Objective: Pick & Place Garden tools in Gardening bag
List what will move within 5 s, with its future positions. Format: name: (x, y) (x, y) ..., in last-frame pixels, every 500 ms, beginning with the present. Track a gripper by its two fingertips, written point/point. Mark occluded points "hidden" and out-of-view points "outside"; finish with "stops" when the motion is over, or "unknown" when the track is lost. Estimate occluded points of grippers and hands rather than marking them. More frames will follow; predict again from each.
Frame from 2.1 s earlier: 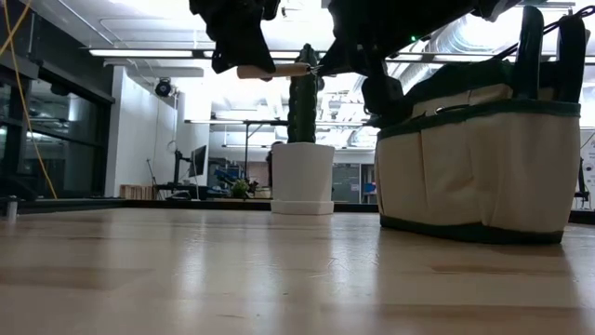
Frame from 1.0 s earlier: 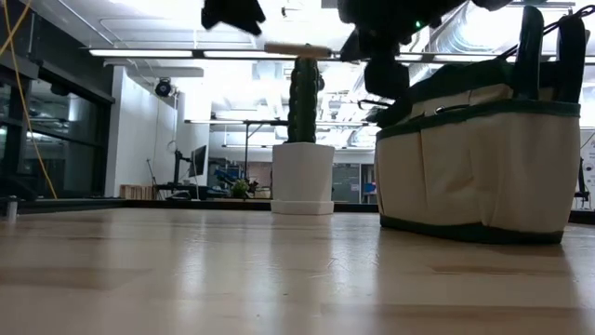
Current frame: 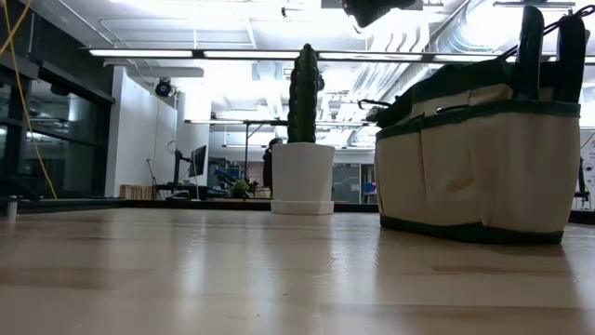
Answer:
robot's right gripper: (350, 12)/(350, 11) (344, 1)/(345, 1) outside outside outside outside outside outside outside outside outside

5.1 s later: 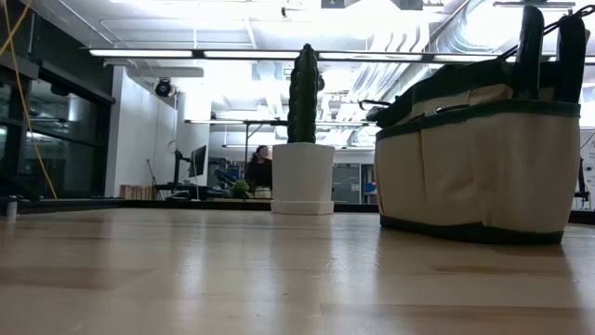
wooden-handled hand rake: hidden (331, 0) (329, 1) (329, 3) (333, 7) (338, 10) stops
robot's right gripper: outside outside outside outside outside (482, 25)/(474, 37) (493, 51)/(483, 66) (493, 61)/(482, 76) (494, 38)/(479, 56) (473, 74)/(463, 89) (478, 87)/(465, 100)

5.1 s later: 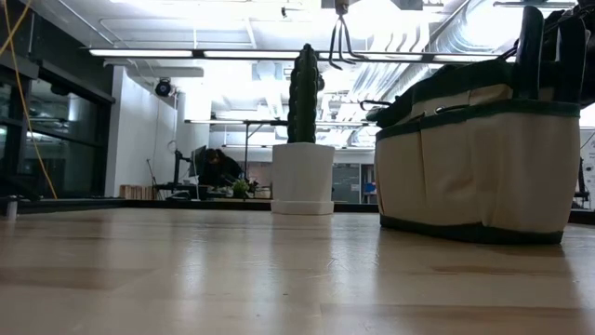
wooden-handled hand rake: (342, 9) (341, 9) (351, 19) (362, 36) (372, 54) (378, 61) (384, 65) (390, 70) (391, 63) (385, 73) (391, 75)
robot's left gripper: outside outside outside outside outside outside outside (400, 1)/outside outside (396, 8)/(395, 2) (400, 9)/(399, 4)

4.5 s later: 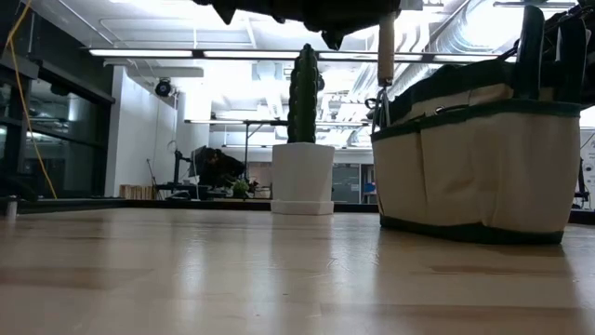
wooden-handled hand rake: (385, 73) (391, 75) (392, 95) (389, 108) (386, 116) (388, 126) (390, 126) (375, 126) (377, 135) (388, 117) (390, 114)
canvas gardening bag with green trim: (479, 149) (479, 149) (477, 149) (475, 149) (471, 150) (468, 152) (473, 151) (434, 142) (442, 143) (462, 149) (462, 149)
wooden-handled garden tool: hidden hidden hidden hidden (558, 113) (557, 113) (568, 111) (498, 73) (517, 87) (548, 108) (548, 108)
robot's left gripper: (396, 8)/(395, 2) (400, 9)/(399, 4) (403, 39)/(402, 35) (404, 49)/(404, 45) (399, 70)/(399, 66) (402, 75)/(402, 71) (405, 78)/(405, 74) (389, 109)/(389, 106) (393, 96)/(393, 93) (406, 67)/(406, 62) (404, 73)/(403, 64)

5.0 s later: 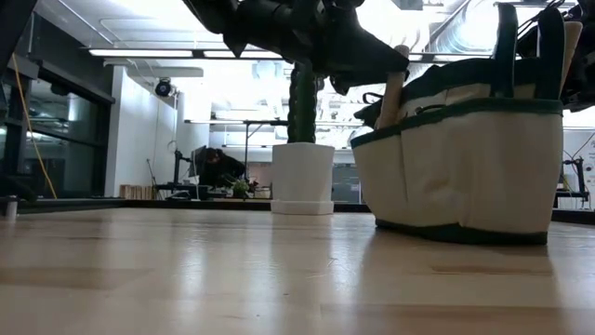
robot's left gripper: (404, 73)/(403, 64) (386, 59)/(386, 49) (371, 56)/(371, 47) (328, 63)/(327, 55) (246, 74)/(245, 66) (189, 88)/(186, 80) (181, 106)/(179, 100) (161, 101)/(154, 94) (158, 95)/(153, 87) stops

